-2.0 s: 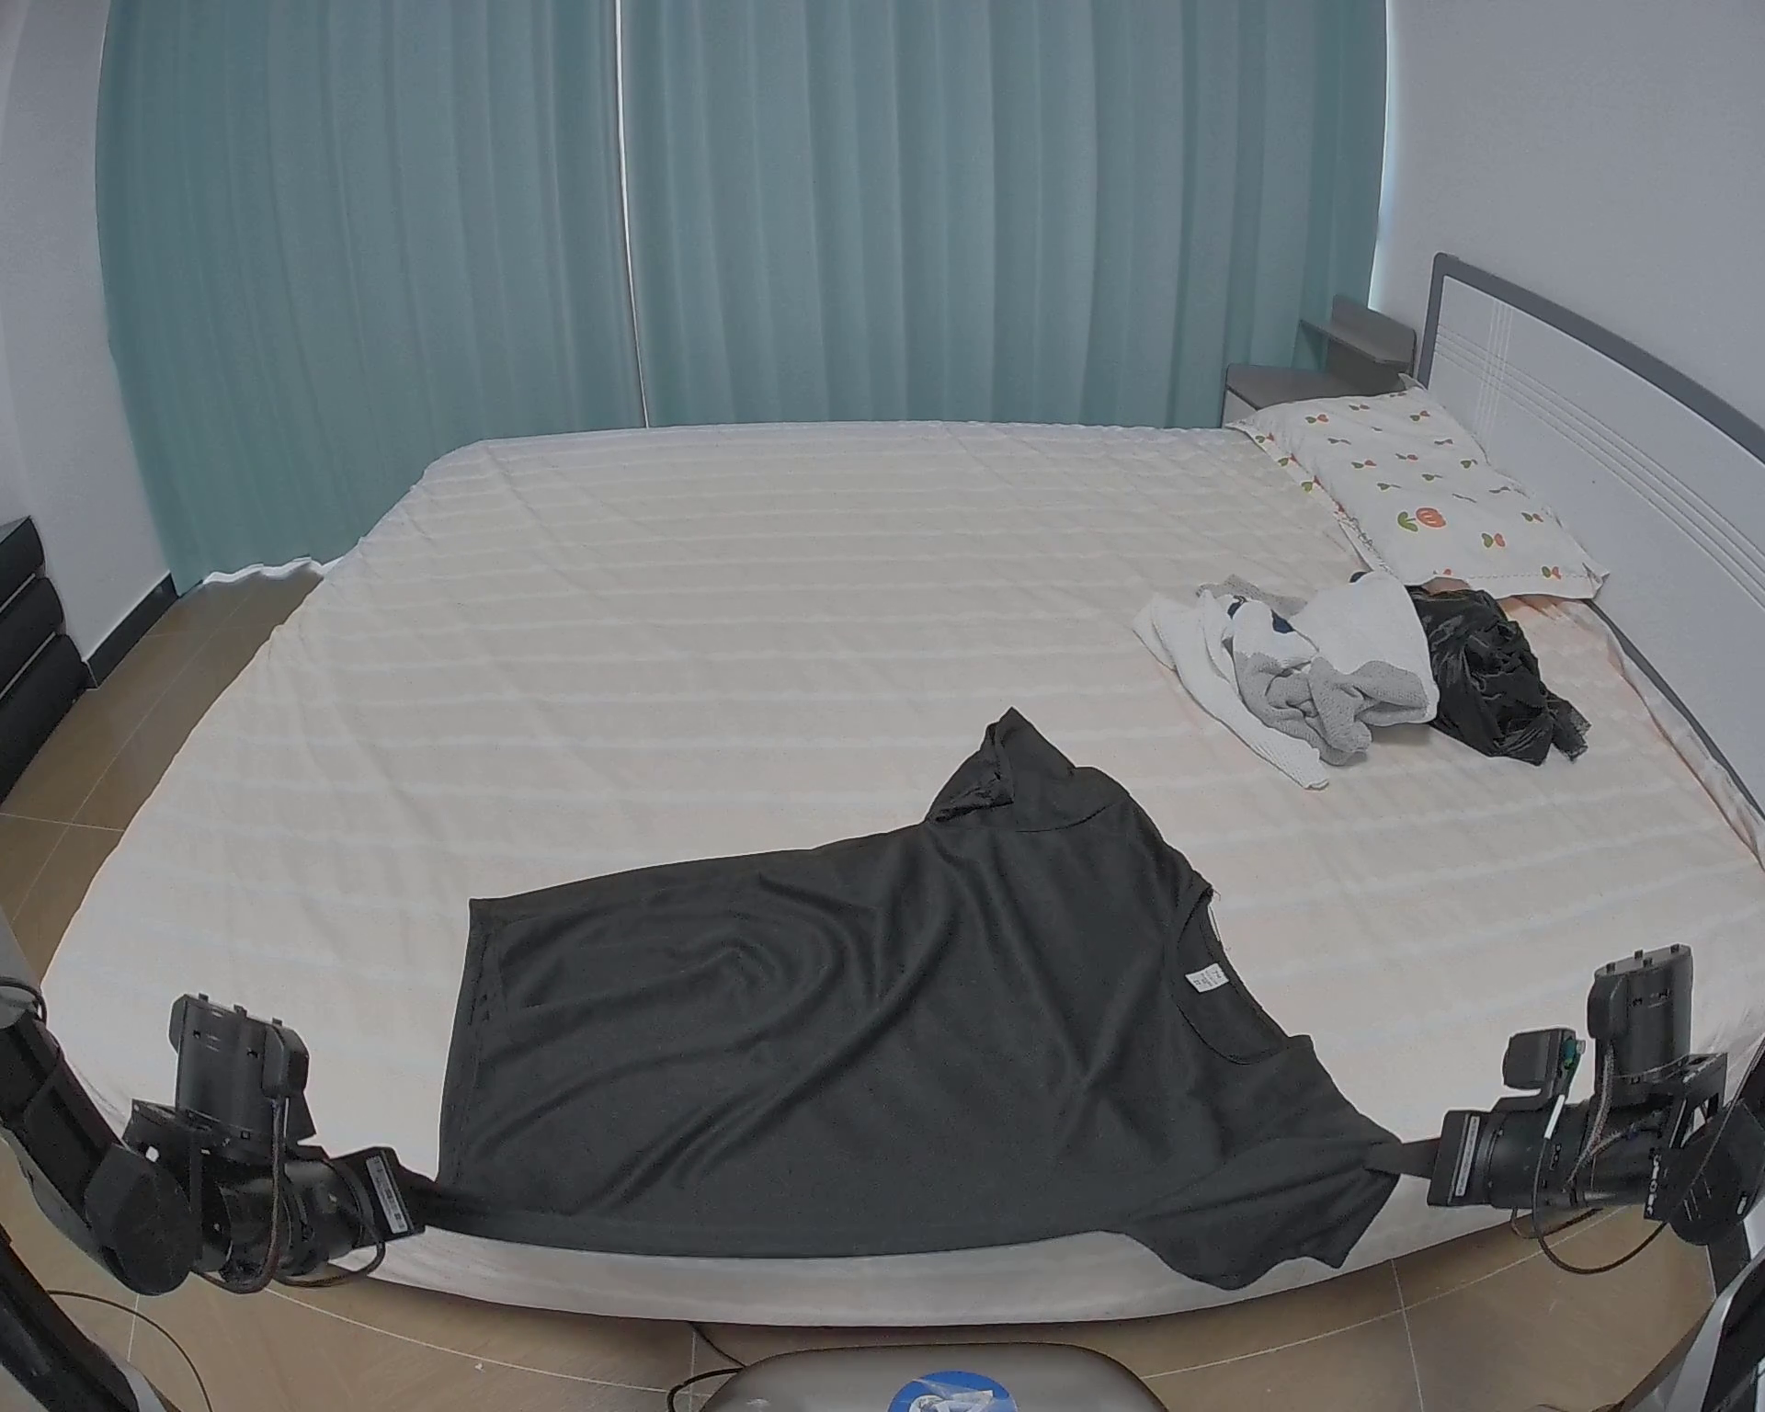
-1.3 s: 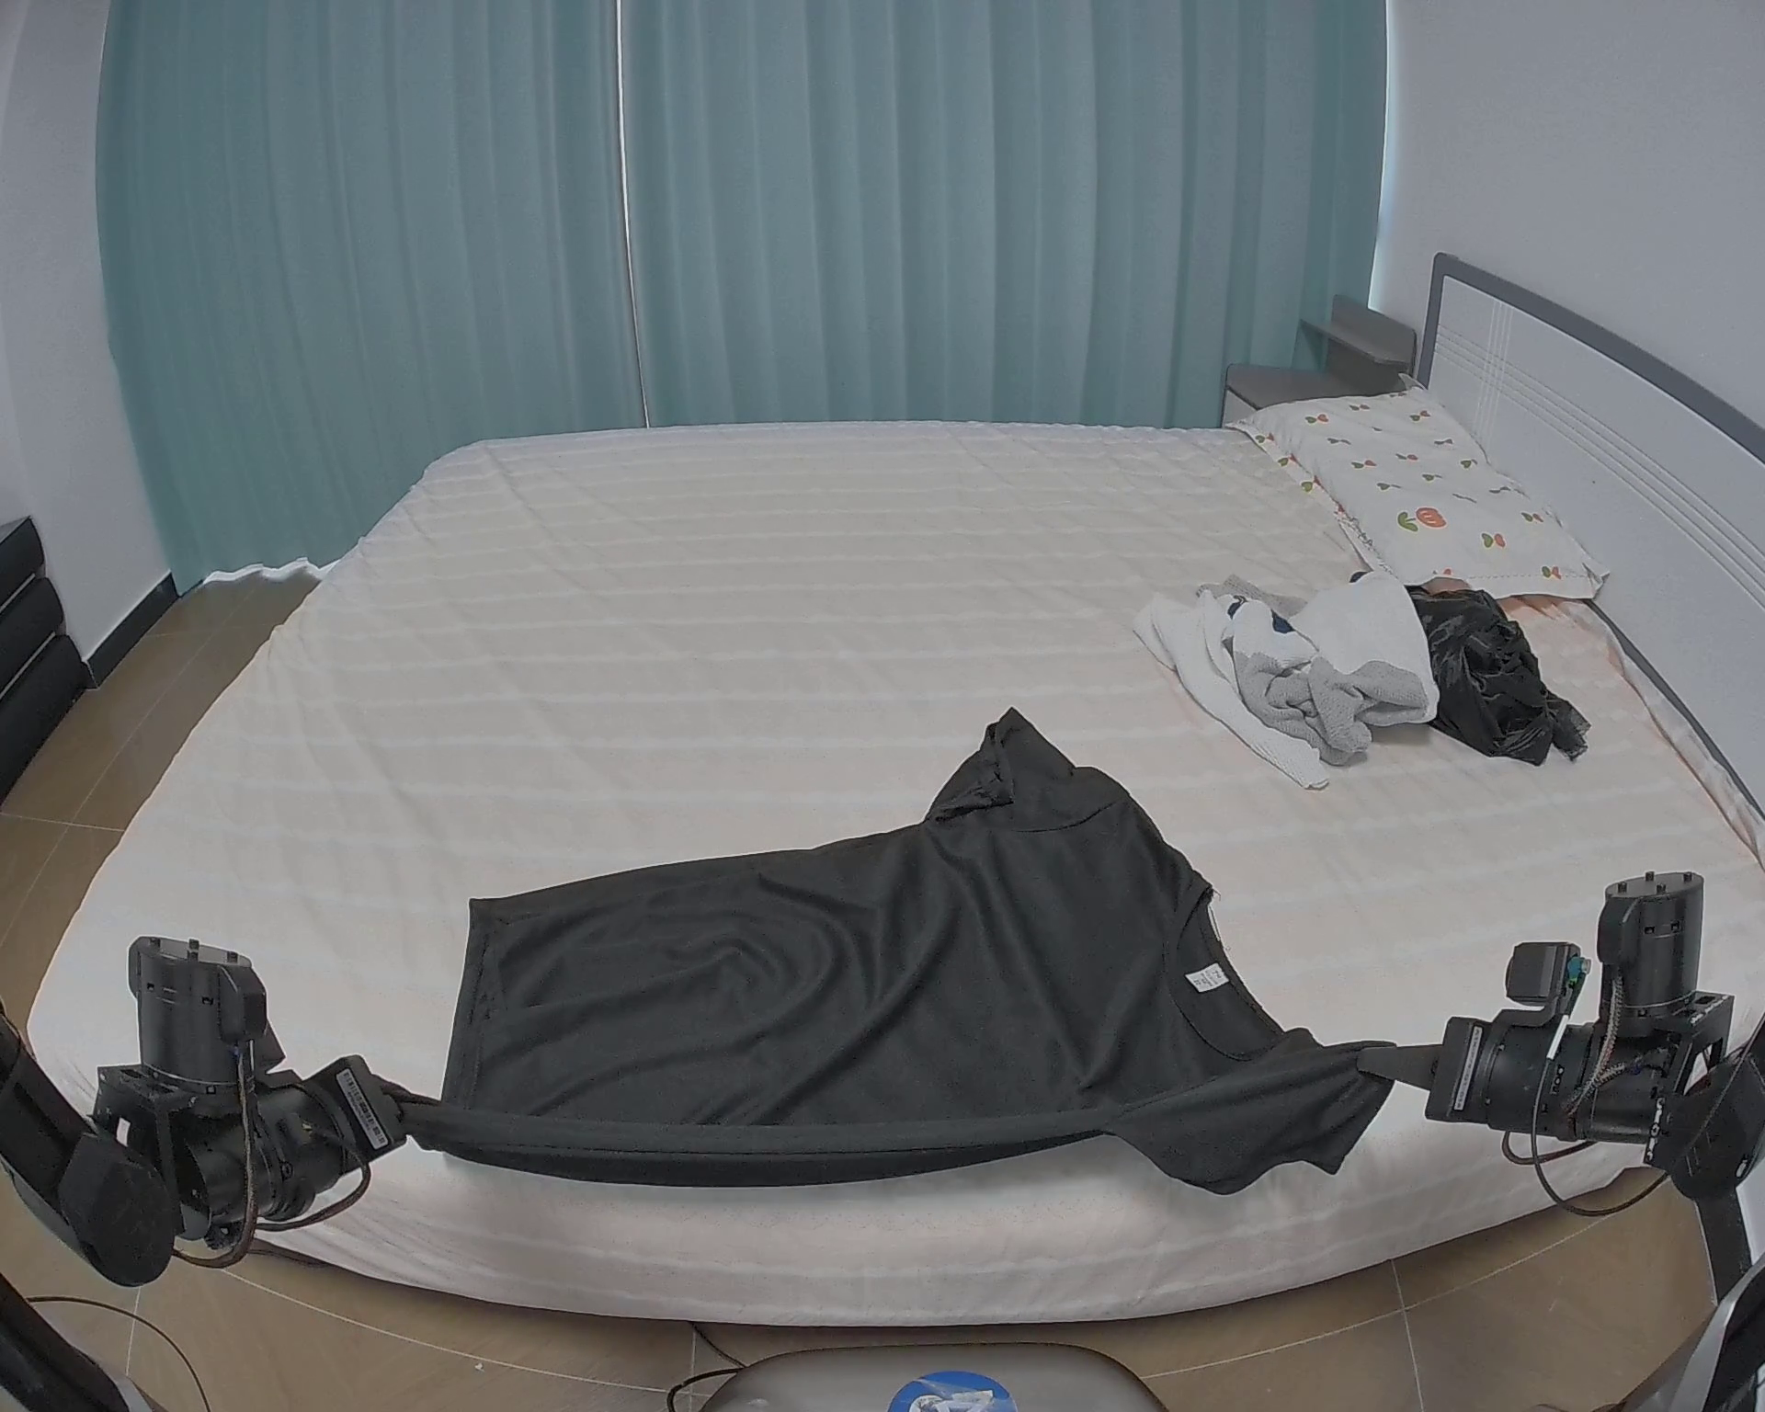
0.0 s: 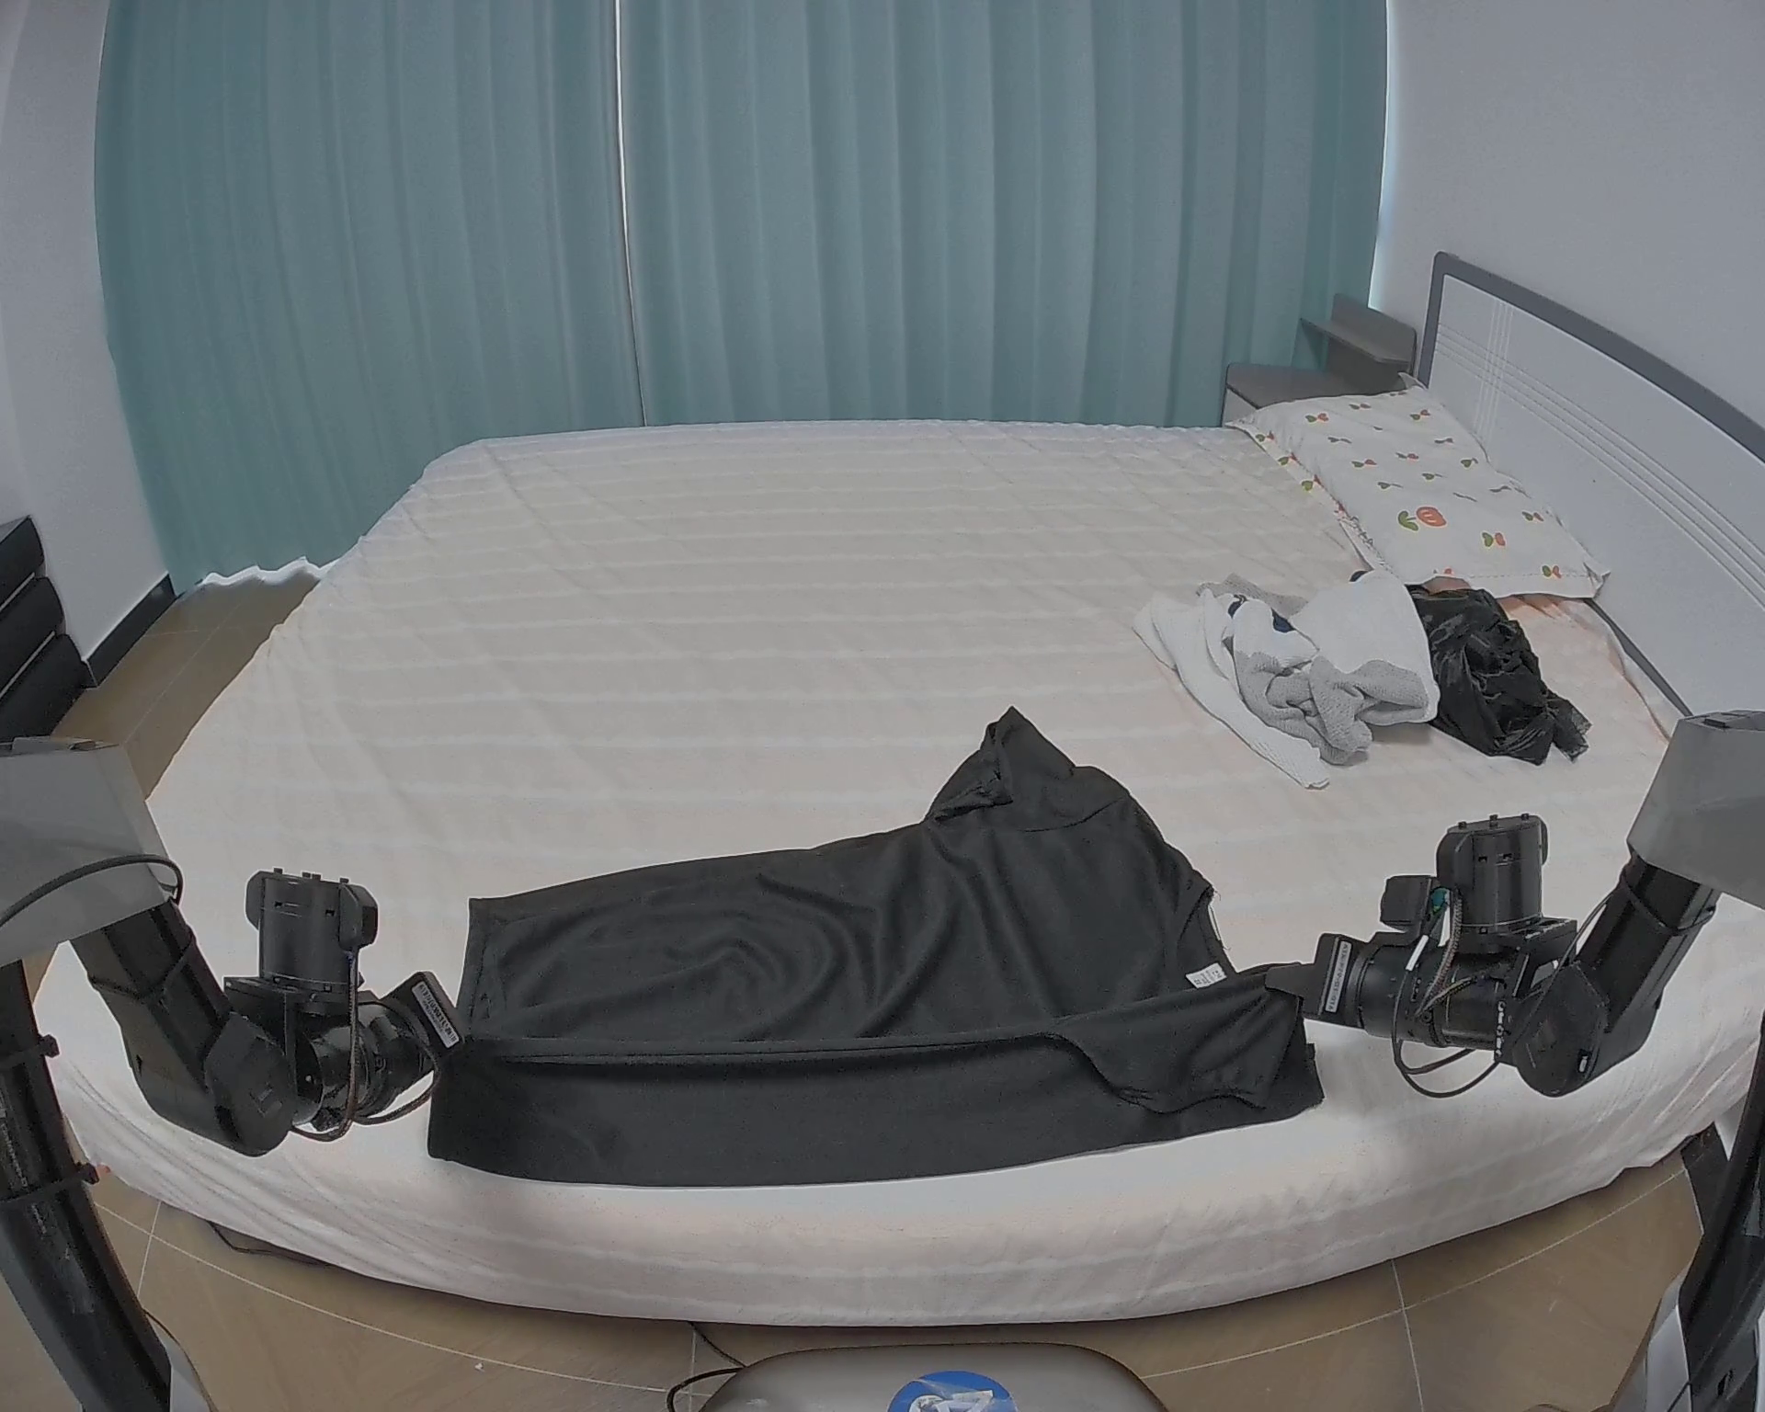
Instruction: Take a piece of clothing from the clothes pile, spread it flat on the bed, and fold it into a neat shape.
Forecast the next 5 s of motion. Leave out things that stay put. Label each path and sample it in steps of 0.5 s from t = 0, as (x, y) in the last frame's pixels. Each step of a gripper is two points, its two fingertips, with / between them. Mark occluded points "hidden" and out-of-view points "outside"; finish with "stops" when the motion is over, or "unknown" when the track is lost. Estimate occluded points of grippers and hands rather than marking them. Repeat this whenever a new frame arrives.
black T-shirt: (882, 1004) (882, 1004) (880, 1001) (880, 1001) (880, 1001) (880, 1001) (882, 1017) (887, 1055) (901, 1085) (927, 1101) (943, 1111)
robot's left gripper: (441, 1035)/(447, 1031) (462, 1040)/(467, 1036) (464, 1042)/(469, 1039) (436, 1076)/(508, 1020) (398, 1062)/(476, 986) (379, 1042)/(455, 960) (391, 1035)/(459, 945) (396, 1035)/(466, 946) (397, 1042)/(466, 954) (400, 1057)/(471, 971) (407, 1060)/(479, 975)
robot's right gripper: (1277, 969)/(1282, 970) (1249, 973)/(1253, 974) (1229, 966)/(1233, 967) (1200, 964)/(1239, 977) (1228, 914)/(1304, 954) (1264, 929)/(1340, 976) (1234, 943)/(1309, 1000) (1223, 956)/(1299, 1012) (1208, 961)/(1286, 1016) stops

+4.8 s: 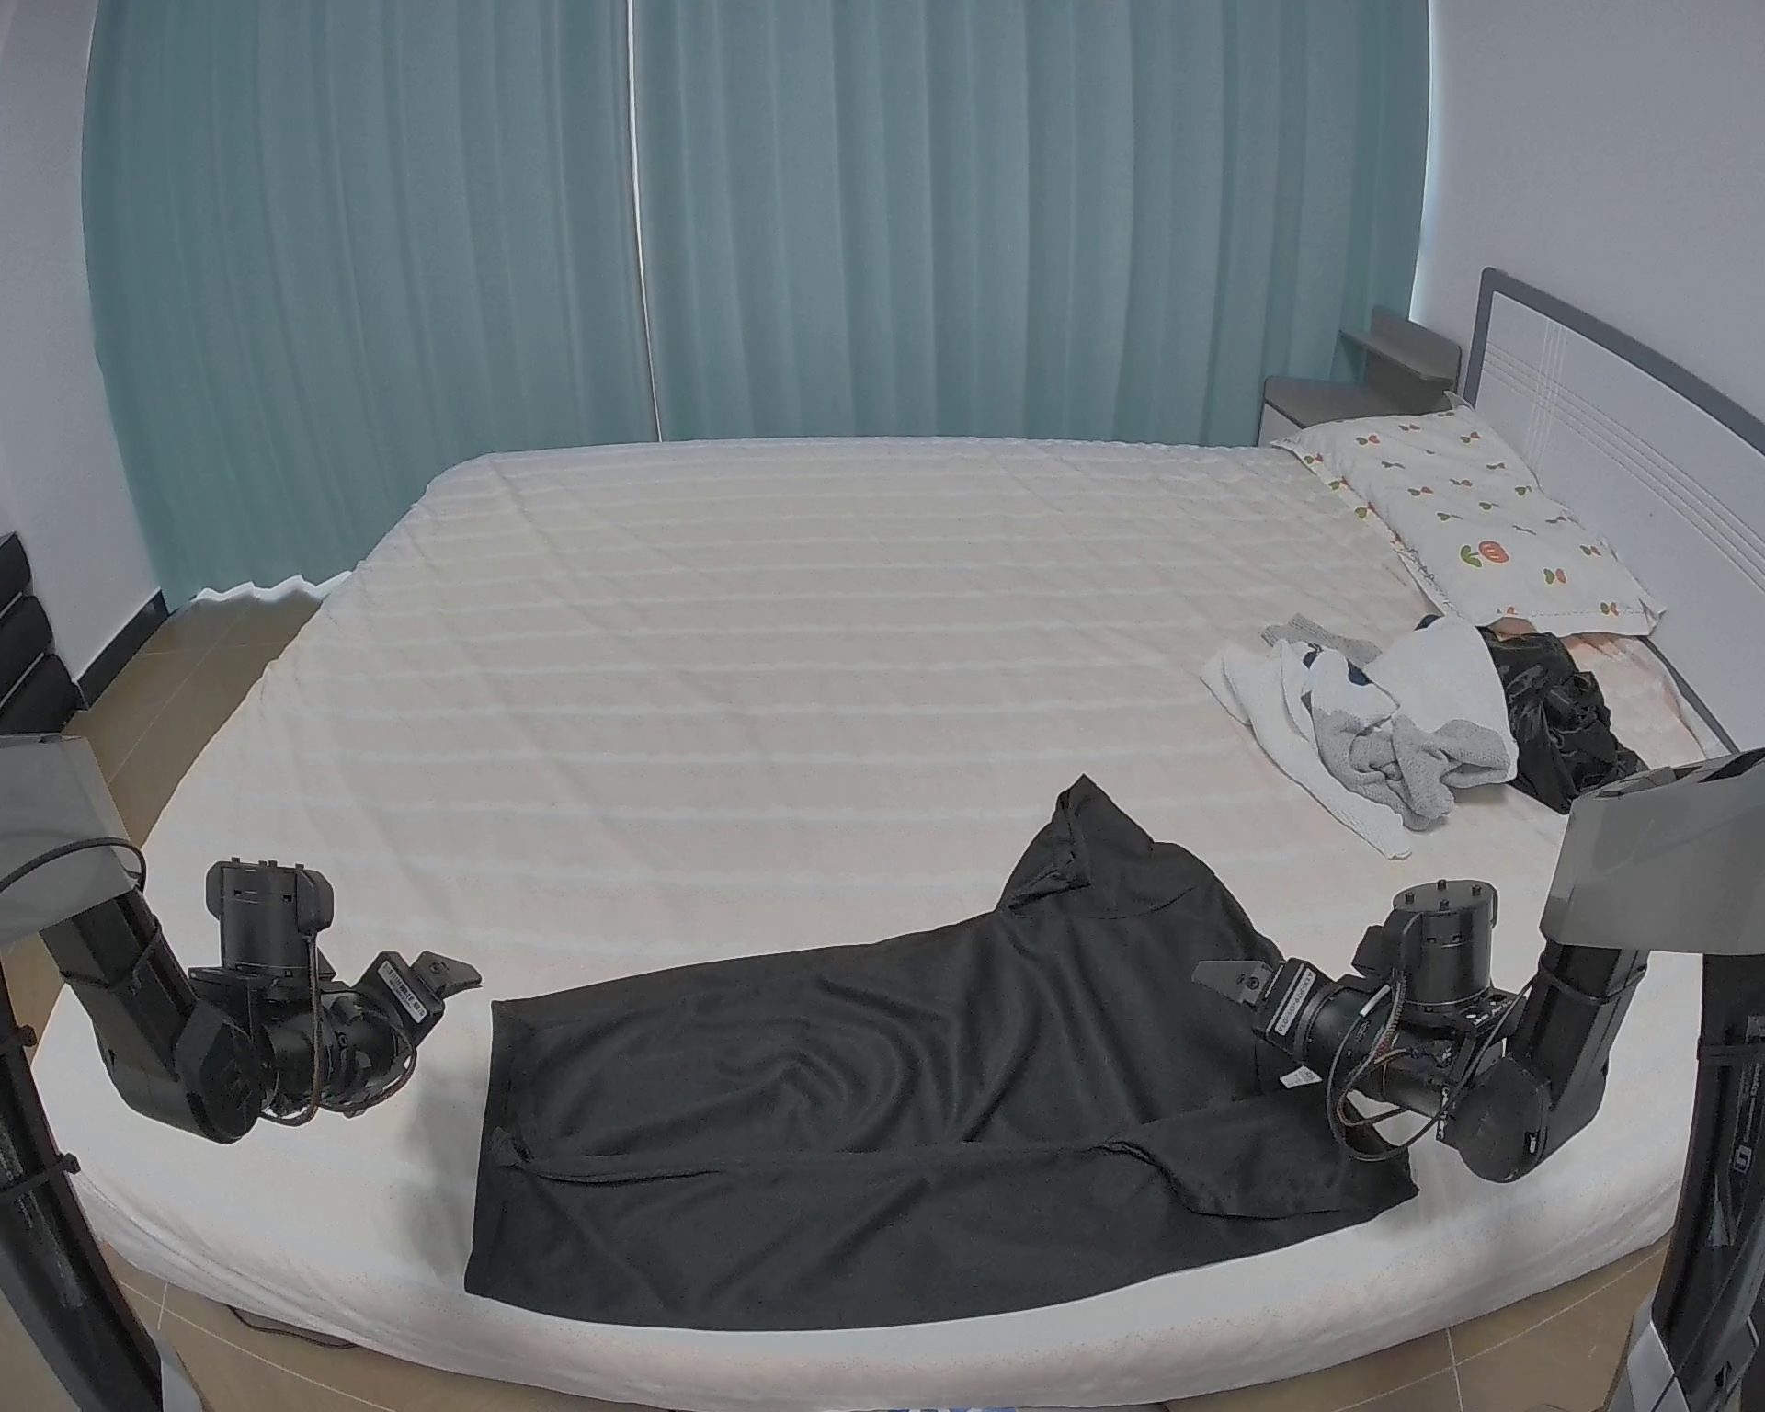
black T-shirt: (943, 1111) (943, 1111) (943, 1109) (940, 1103) (936, 1098) (932, 1092) (932, 1092) (932, 1091) (931, 1087) stops
robot's left gripper: (403, 1064)/(475, 978) (431, 1036)/(504, 952) (477, 1005)/(561, 943) (515, 1004)/(533, 992) (498, 977)/(502, 974) (481, 941)/(485, 937) (478, 950)/(483, 946) (475, 950)/(479, 946) (474, 935)/(479, 931) (474, 918)/(478, 914) (459, 907)/(464, 903)
robot's right gripper: (1204, 964)/(1283, 1019) (1208, 962)/(1286, 1017) (1208, 963)/(1285, 1018) (1206, 962)/(1284, 1017) (1172, 906)/(1255, 955) (1123, 844)/(1215, 871) (1130, 832)/(1219, 851) (1178, 849)/(1183, 851) (1216, 825)/(1220, 827) (1253, 811)/(1257, 813) (1273, 813)/(1277, 815)

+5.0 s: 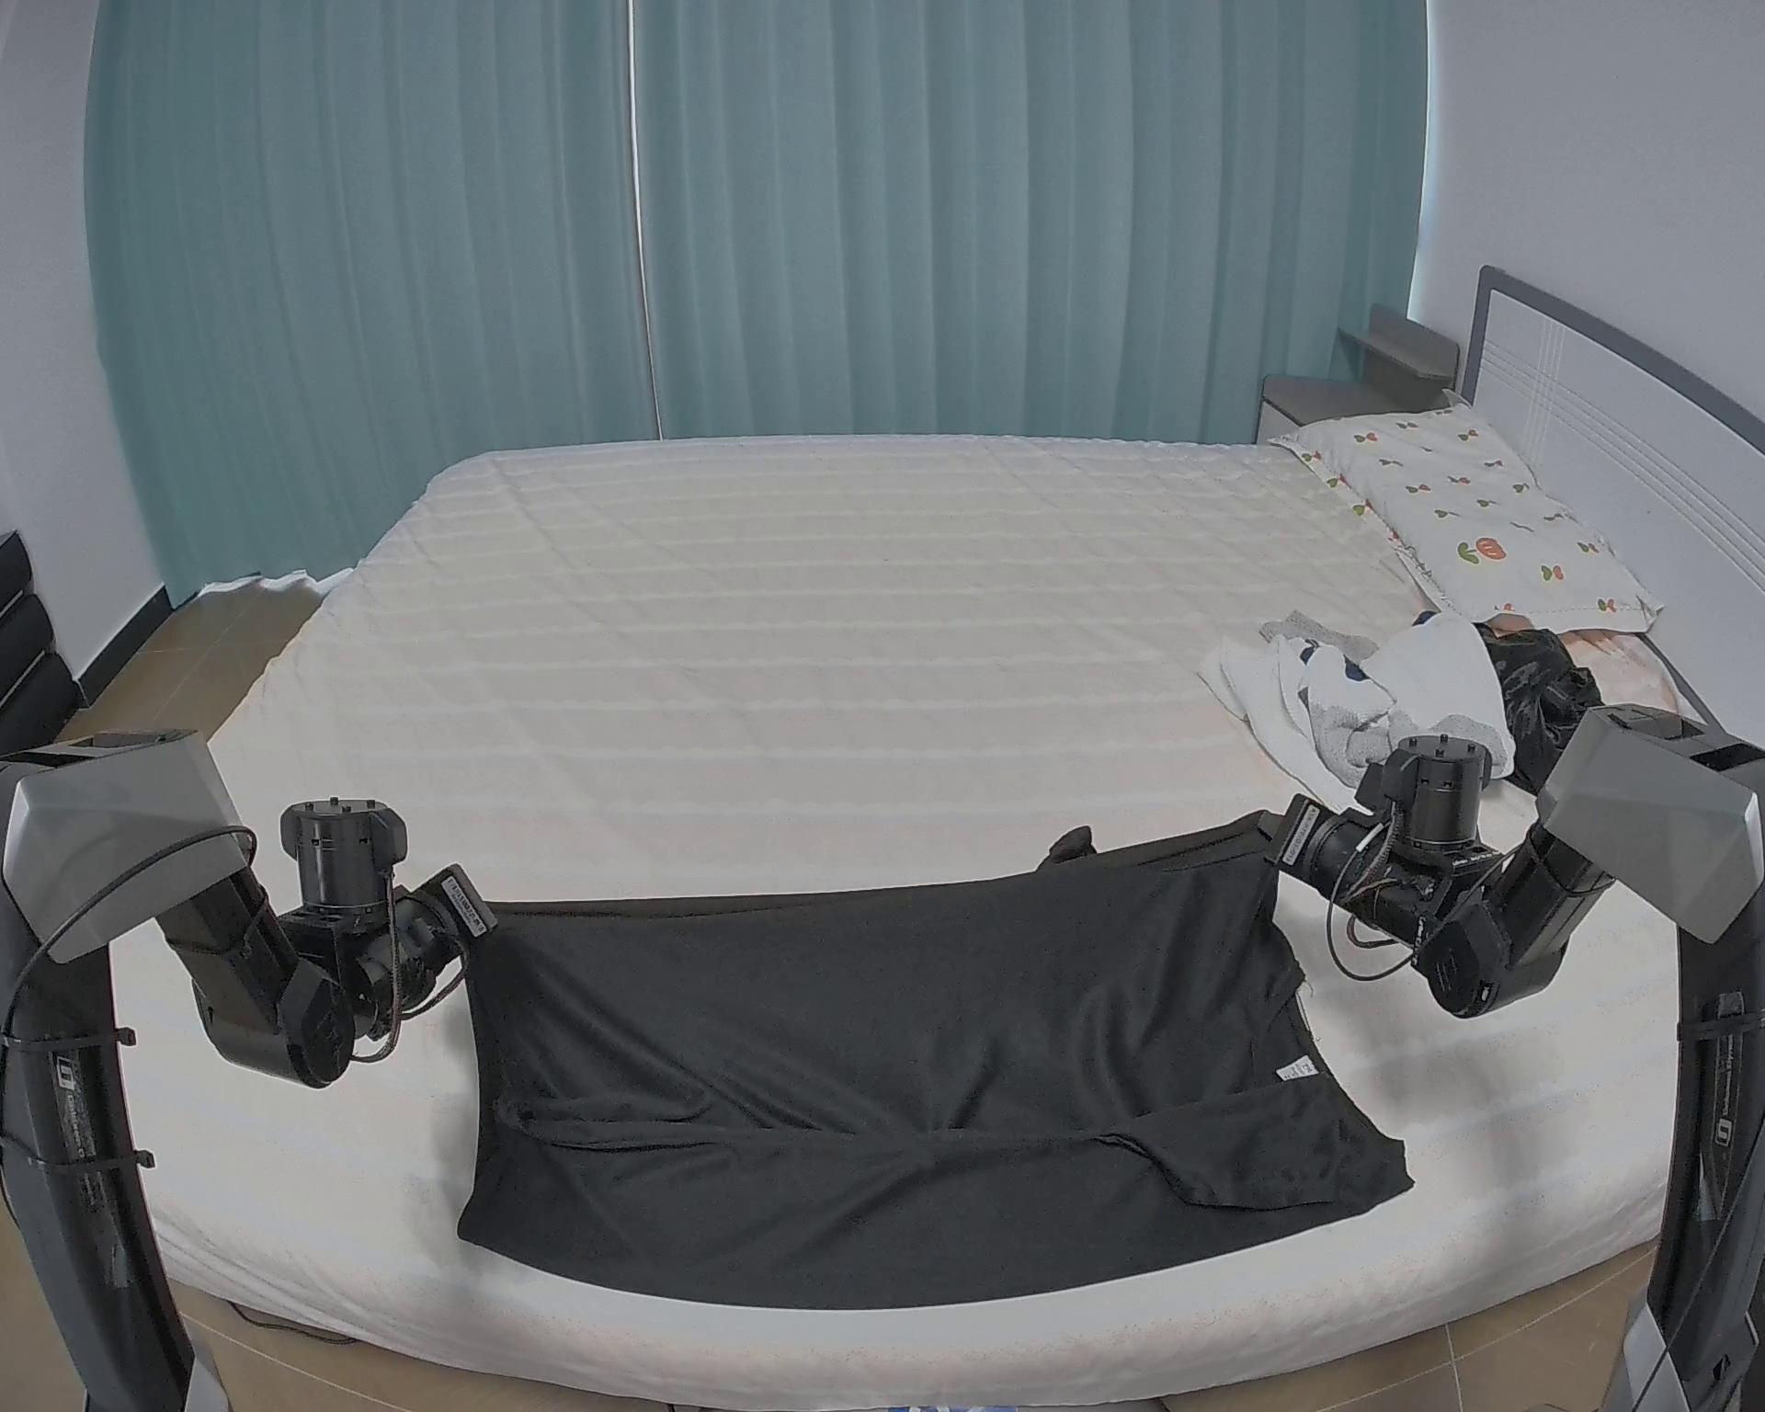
black T-shirt: (927, 1076) (929, 1073) (924, 1084) (926, 1106) (927, 1123) (929, 1130) (931, 1137) (932, 1139) (932, 1139) (932, 1139) (927, 1100)
robot's left gripper: (459, 907)/(464, 903) (461, 902)/(466, 899) (466, 911)/(470, 908) (463, 943)/(469, 941) (460, 979)/(466, 977) (455, 1014)/(461, 1013) (454, 1065)/(460, 1063) (454, 1089)/(469, 1086) (392, 1079)/(489, 1049) (410, 1136)/(495, 1089) (428, 1134)/(513, 1088)
robot's right gripper: (1273, 813)/(1277, 815) (1281, 806)/(1285, 808) (1273, 844)/(1277, 846) (1275, 901)/(1280, 903) (1279, 957)/(1283, 959) (1289, 1014)/(1293, 1015) (1292, 1050)/(1296, 1051) (1287, 1063)/(1298, 1066) (1285, 1021)/(1360, 1049) (1312, 1054)/(1384, 1091) (1307, 1082)/(1381, 1116)

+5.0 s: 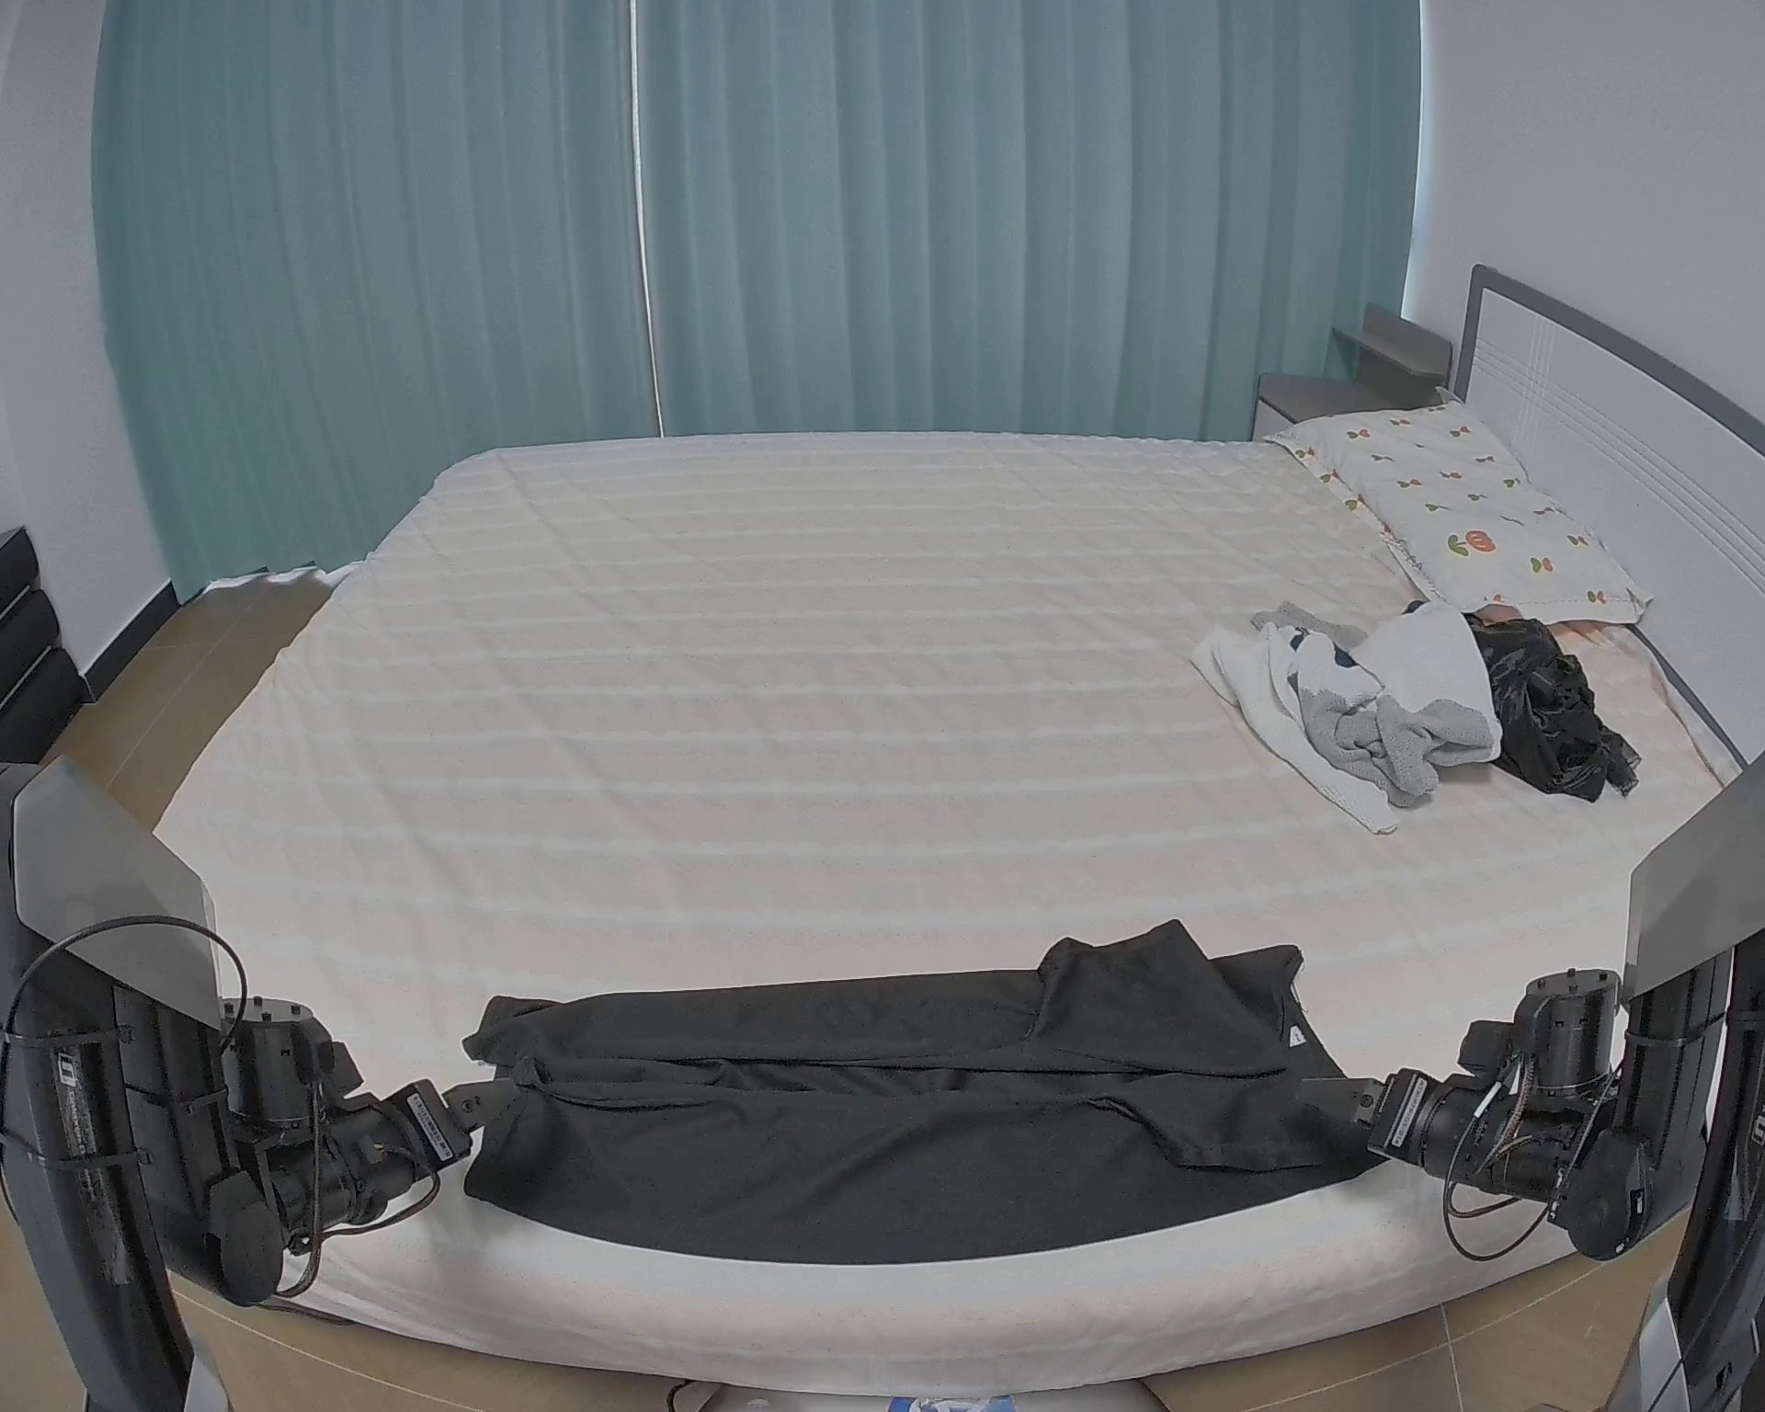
robot's left gripper: (428, 1134)/(513, 1088) (457, 1091)/(555, 1068) (463, 1137)/(559, 1129) (482, 1182)/(488, 1182) (449, 1182)/(495, 1178) (404, 1088)/(511, 1067) (484, 1055)/(586, 1024) (497, 1073)/(600, 1044) (538, 1081)/(560, 1075) (514, 1071)/(521, 1069) (496, 1064)/(503, 1061)
robot's right gripper: (1307, 1082)/(1381, 1116) (1302, 1084)/(1376, 1118) (1300, 1084)/(1374, 1118) (1299, 1084)/(1374, 1118) (1299, 1085)/(1373, 1119) (1297, 1080)/(1372, 1113) (1289, 1082)/(1364, 1114) (1287, 1087)/(1363, 1118) (1281, 1090)/(1358, 1120) (1277, 1079)/(1354, 1109) (1279, 1009)/(1352, 1043)

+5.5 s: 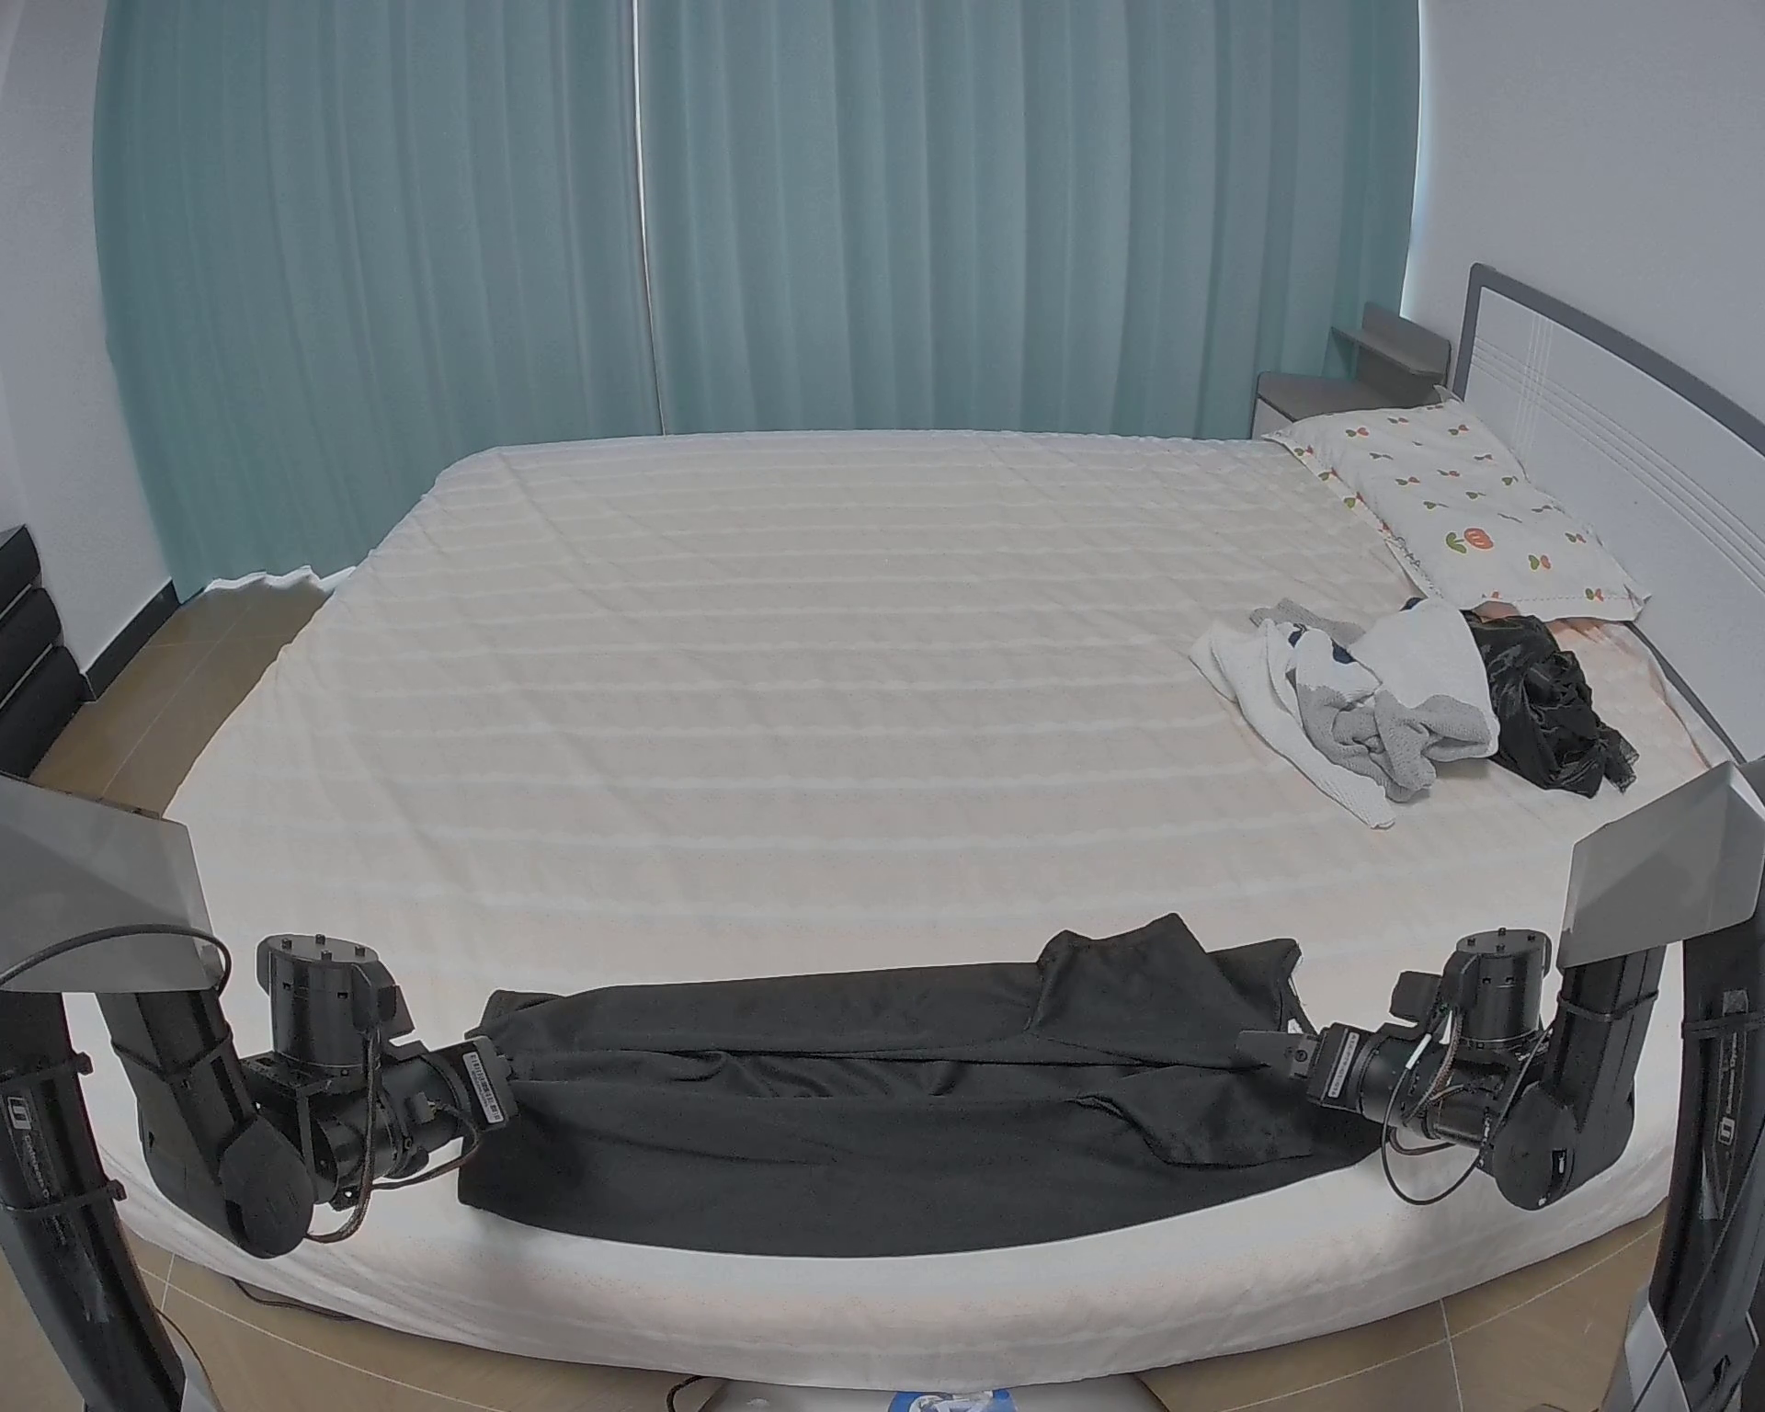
robot's left gripper: (496, 1066)/(503, 1064) (495, 1067)/(502, 1065) (494, 1068)/(501, 1066) (481, 1079)/(488, 1076) (464, 1112)/(471, 1110) (458, 1147)/(465, 1145) (463, 1171)/(470, 1170) (482, 1121)/(489, 1119) (475, 1118)/(483, 1116) (447, 1146)/(454, 1144) (437, 1162)/(444, 1160)
robot's right gripper: (1247, 1031)/(1325, 1051) (1241, 1042)/(1319, 1060) (1285, 1044)/(1289, 1045) (1319, 1039)/(1323, 1040) (1368, 1049)/(1372, 1051) (1383, 1048)/(1386, 1049) (1373, 1066)/(1377, 1067) (1339, 1056)/(1343, 1057) (1342, 1022)/(1345, 1024) (1374, 1056)/(1377, 1057) (1388, 1044)/(1392, 1045)

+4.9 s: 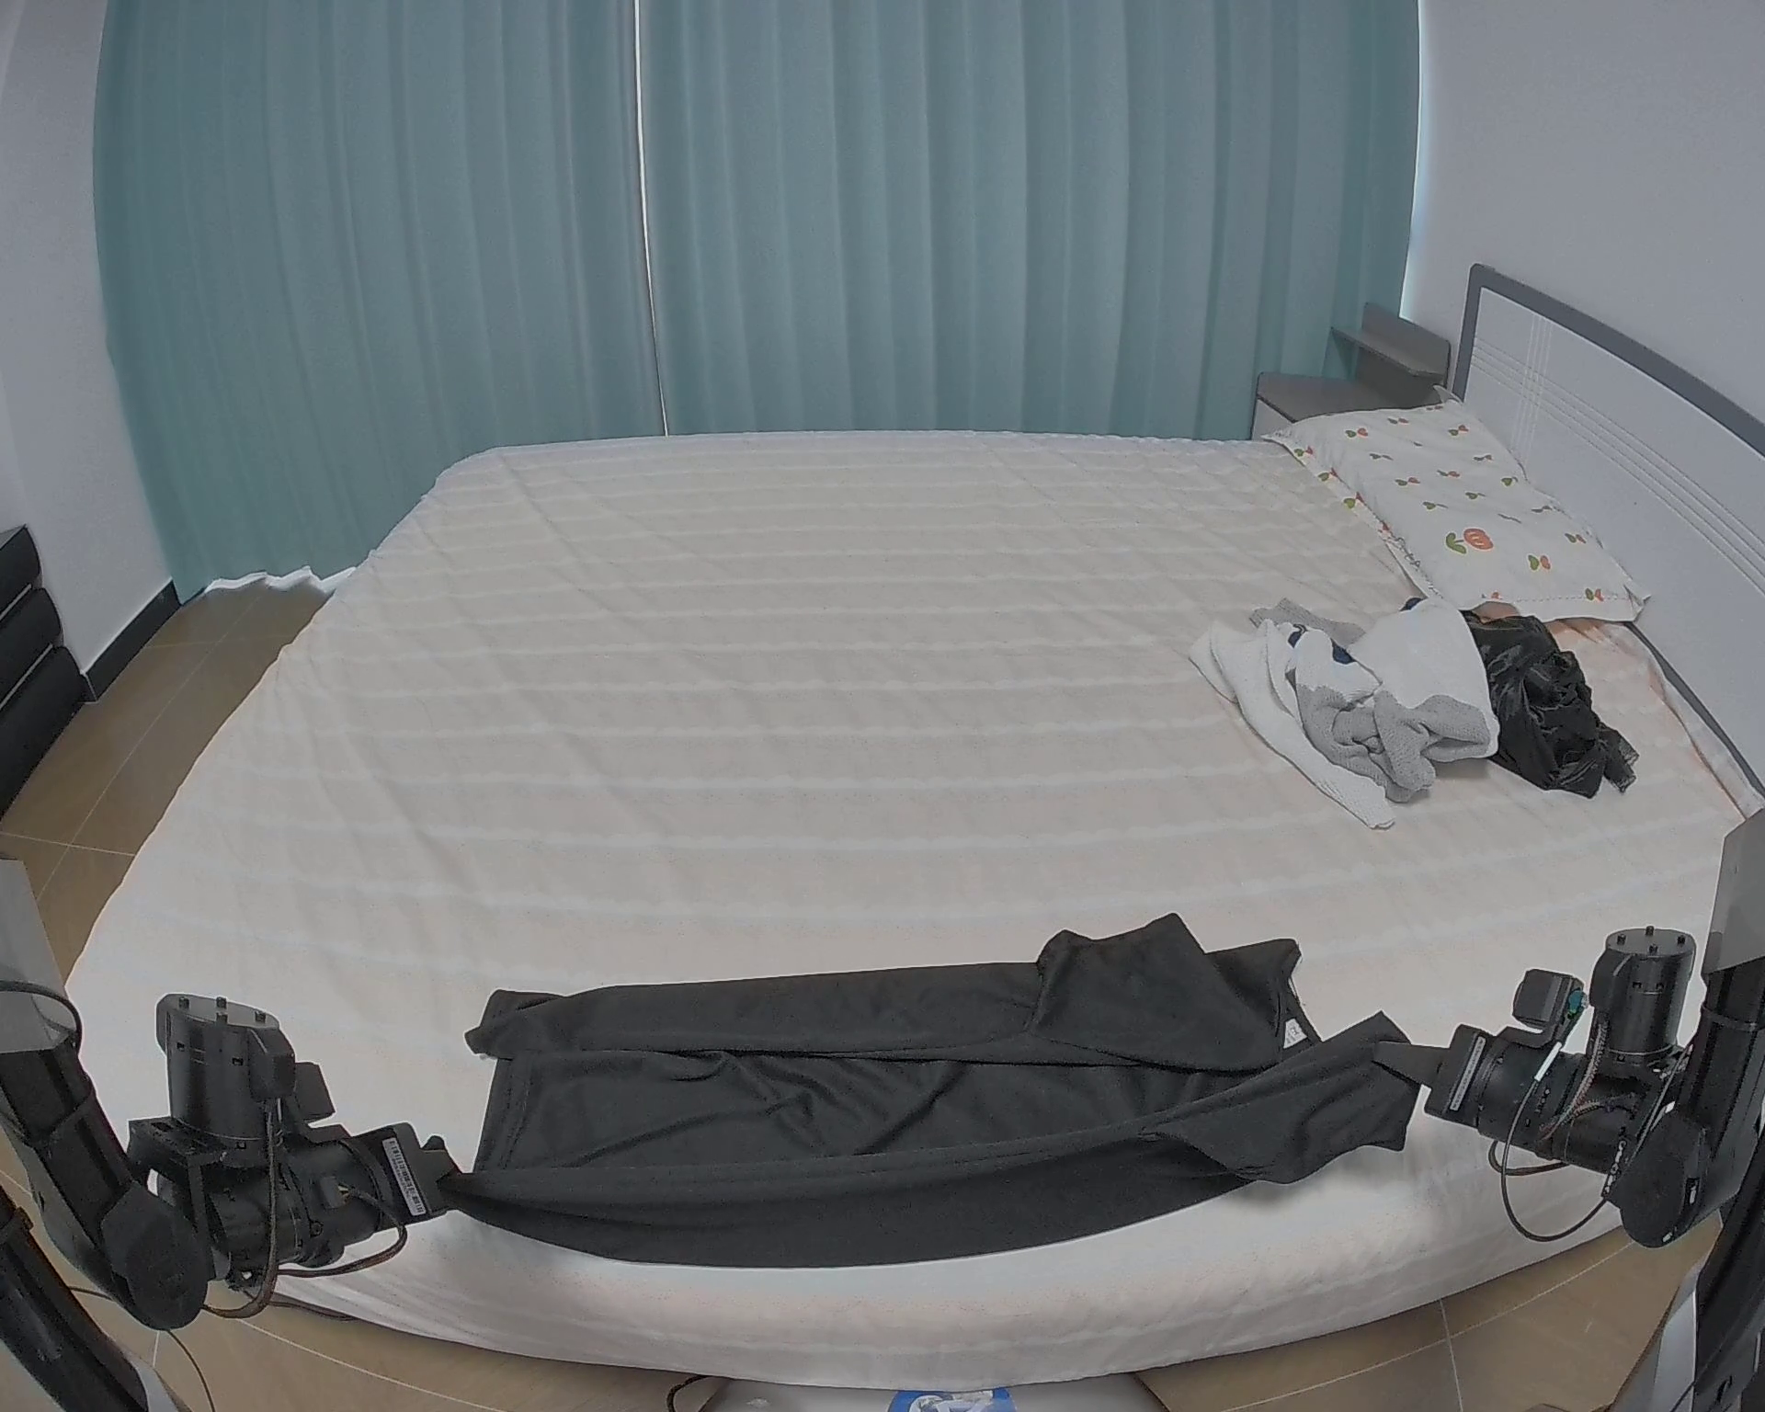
robot's left gripper: (438, 1160)/(445, 1158) (445, 1169)/(452, 1167) (467, 1133)/(474, 1131) (477, 1124)/(484, 1121) (489, 1130)/(496, 1128) (447, 1154)/(546, 1121) (402, 1092)/(491, 1034) (441, 1074)/(522, 999) (468, 1068)/(526, 1017) (486, 1030)/(490, 1026) (477, 964)/(480, 959)
robot's right gripper: (1387, 1043)/(1391, 1044) (1378, 1070)/(1382, 1071) (1352, 1038)/(1356, 1039) (1315, 1035)/(1319, 1036) (1295, 1053)/(1299, 1054) (1263, 1042)/(1327, 1063) (1325, 949)/(1387, 998) (1290, 921)/(1344, 992) (1274, 924)/(1327, 998) (1210, 934)/(1274, 1014) (1194, 919)/(1258, 1006)

